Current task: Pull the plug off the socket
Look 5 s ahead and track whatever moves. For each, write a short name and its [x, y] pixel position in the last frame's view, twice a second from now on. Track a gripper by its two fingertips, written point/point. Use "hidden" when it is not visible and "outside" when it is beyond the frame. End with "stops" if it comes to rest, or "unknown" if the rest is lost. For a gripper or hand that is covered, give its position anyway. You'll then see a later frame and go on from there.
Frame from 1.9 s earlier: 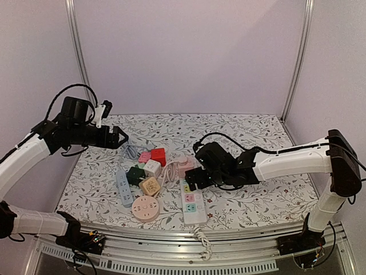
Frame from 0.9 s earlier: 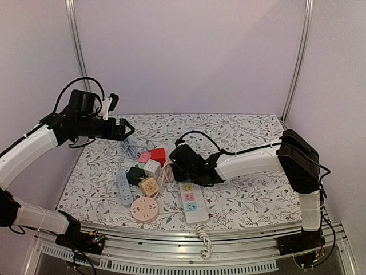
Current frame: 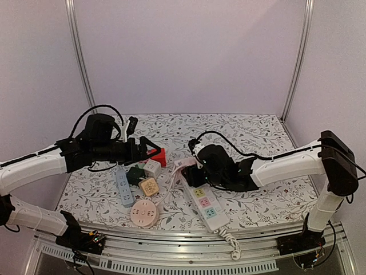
white power strip with coloured sockets: [200, 195] [196, 190] [196, 189] [196, 188] [195, 187] [194, 187] [194, 187] [193, 189] [197, 186] [207, 168] [214, 156]
pale pink cube socket: [187, 166] [183, 161] [183, 159] [183, 159] [183, 159] [183, 159] [183, 159] [182, 160] [185, 158] [192, 157] [198, 157]
round pink socket: [145, 214] [152, 217] [163, 221] [164, 221] [164, 220] [167, 219] [170, 217] [170, 217] [170, 216] [177, 214] [185, 213]
pink plug: [186, 162] [185, 158] [185, 157] [184, 158] [185, 157] [186, 156] [186, 156] [184, 159] [187, 158] [194, 155] [201, 155]
robot's left gripper: [146, 156]/[160, 150] [154, 158]/[168, 150] [161, 154]/[169, 147] [164, 157]/[171, 151] [166, 157]/[169, 154] [165, 157]/[169, 154] [166, 156]/[169, 153] [163, 159]/[166, 156] [163, 160]/[167, 157] [183, 136]/[186, 133] [183, 130]/[186, 127]
robot's right gripper: [182, 171]/[196, 166] [176, 168]/[189, 160] [175, 168]/[188, 158] [174, 168]/[187, 158] [174, 167]/[188, 157] [176, 164]/[190, 157] [176, 165]/[189, 157] [173, 169]/[188, 158] [174, 167]/[189, 157] [184, 162]/[200, 153] [191, 164]/[206, 155]

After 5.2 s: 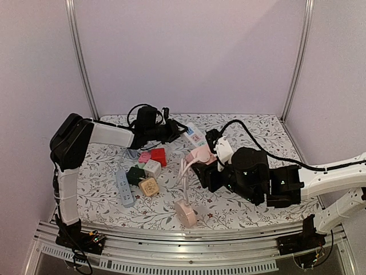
white power strip with coloured sockets: [215, 156] [206, 164] stops
pale pink cube socket: [201, 157] [205, 157] [209, 156] [197, 166] [184, 177] [180, 181] [179, 183] [173, 176] [161, 164] stops
pink plug: [204, 155] [206, 155] [210, 154] [198, 163] [186, 173] [182, 177] [182, 179] [176, 175] [165, 166] [164, 168] [167, 170]
robot's left gripper: [182, 132]/[186, 128] [171, 141]/[182, 135] [158, 127]/[171, 121] [165, 155]/[174, 147] [171, 172]/[180, 164] [176, 177]/[183, 170] [178, 174]/[183, 169] [171, 171]/[177, 166] [152, 156]/[160, 154] [149, 158]/[160, 158] [149, 158]/[161, 157]
robot's right gripper: [192, 164]/[208, 155] [194, 164]/[211, 155] [200, 162]/[215, 154] [185, 176]/[198, 162] [177, 185]/[186, 168] [176, 191]/[184, 173] [176, 189]/[185, 172] [174, 192]/[190, 168] [191, 178]/[211, 162] [174, 164]/[193, 161] [165, 172]/[180, 170]

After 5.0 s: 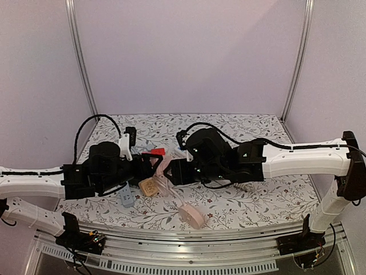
round pink socket: [192, 215] [192, 215] [192, 215] [191, 215] [191, 214] [193, 215] [196, 216] [197, 217] [199, 218] stops
robot's left gripper: [149, 158]/[161, 157] [150, 157]/[162, 157] [149, 158]/[161, 157] [148, 159]/[159, 159] [149, 156]/[159, 156] [151, 158]/[159, 158] [153, 160]/[160, 160] [151, 162]/[158, 162] [158, 161]/[165, 161] [161, 163]/[168, 163] [158, 167]/[165, 168]
robot's right gripper: [165, 172]/[179, 171] [161, 171]/[173, 170] [162, 171]/[170, 170] [161, 173]/[169, 170] [162, 169]/[170, 166] [163, 171]/[171, 167] [164, 173]/[171, 169] [163, 174]/[170, 173] [175, 174]/[175, 173] [186, 162]/[186, 162] [195, 154]/[195, 154]

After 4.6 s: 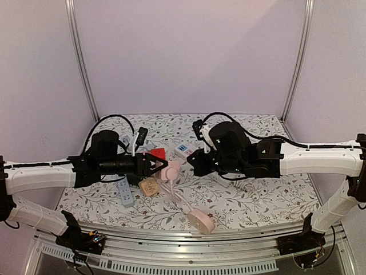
pale pink cube socket: [167, 170] [163, 171] [159, 171] [159, 167] [159, 166] [160, 166] [159, 165] [157, 166] stops
round pink socket: [201, 221] [200, 221] [199, 220] [196, 217] [196, 217] [197, 217] [197, 216] [196, 216] [197, 216] [195, 215] [193, 213]
pink plug: [172, 174] [169, 173] [166, 173] [167, 168] [167, 166] [167, 167] [167, 167] [165, 167] [165, 168] [164, 167] [164, 165]
robot's left gripper: [160, 163]/[167, 164] [157, 167]/[164, 168] [152, 168]/[160, 166] [152, 162]/[160, 158] [151, 162]/[160, 158] [151, 162]/[160, 159] [151, 159]/[160, 159] [149, 161]/[158, 158] [148, 162]/[157, 159] [150, 159]/[158, 158] [147, 155]/[155, 155]
robot's right gripper: [188, 159]/[188, 159] [195, 155]/[195, 155] [187, 162]/[192, 161] [165, 188]/[175, 184] [165, 182]/[172, 179] [167, 182]/[168, 181] [168, 182]/[169, 182] [167, 182]/[167, 182] [165, 182]/[166, 182] [167, 182]/[168, 182] [166, 178]/[167, 178]

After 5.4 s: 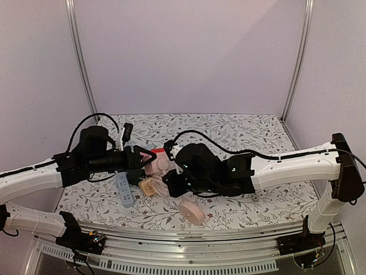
pale pink cube socket: [155, 163] [157, 162] [159, 160] [157, 160] [155, 162] [154, 163] [154, 163] [156, 162] [152, 166] [148, 171] [141, 164]
round pink socket: [192, 212] [193, 212] [192, 211] [192, 211] [194, 212] [196, 213] [197, 214] [198, 214] [197, 213] [200, 214] [196, 209]
pink plug: [163, 164] [165, 163] [166, 162] [164, 162] [163, 163] [162, 164] [163, 165] [165, 163] [161, 165] [162, 167] [177, 148]
robot's left gripper: [146, 158]/[154, 155] [149, 157]/[156, 156] [150, 155]/[158, 154] [146, 157]/[154, 154] [146, 155]/[154, 155] [145, 161]/[153, 158] [143, 163]/[151, 161] [144, 159]/[153, 158] [140, 165]/[148, 162] [139, 171]/[148, 167] [130, 163]/[139, 159]
robot's right gripper: [165, 179]/[166, 178] [167, 178]/[168, 178] [171, 176]/[171, 176] [168, 175]/[169, 175] [169, 173]/[170, 173] [169, 177]/[170, 177] [168, 178]/[169, 178] [173, 173]/[173, 173] [168, 177]/[169, 176] [168, 181]/[169, 181] [181, 162]/[182, 162]

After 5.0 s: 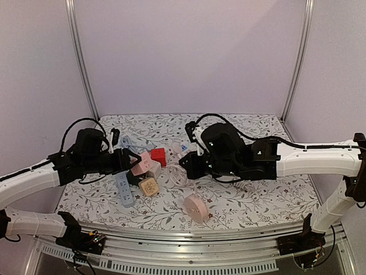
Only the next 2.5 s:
pale pink cube socket: [141, 164] [119, 170] [104, 175] [105, 177] [108, 181] [108, 181]
round pink socket: [196, 209] [200, 212] [203, 214] stops
pink plug: [177, 148] [177, 157] [176, 167] [174, 174] stops
robot's left gripper: [130, 163]/[139, 159] [100, 167]/[108, 160] [95, 177]/[101, 169] [93, 180]/[101, 169] [85, 179]/[99, 165] [80, 157]/[95, 147]
robot's right gripper: [181, 162]/[182, 162] [182, 171]/[182, 171] [180, 174]/[185, 173] [176, 176]/[191, 173] [198, 165]/[219, 163] [252, 148]/[271, 153]

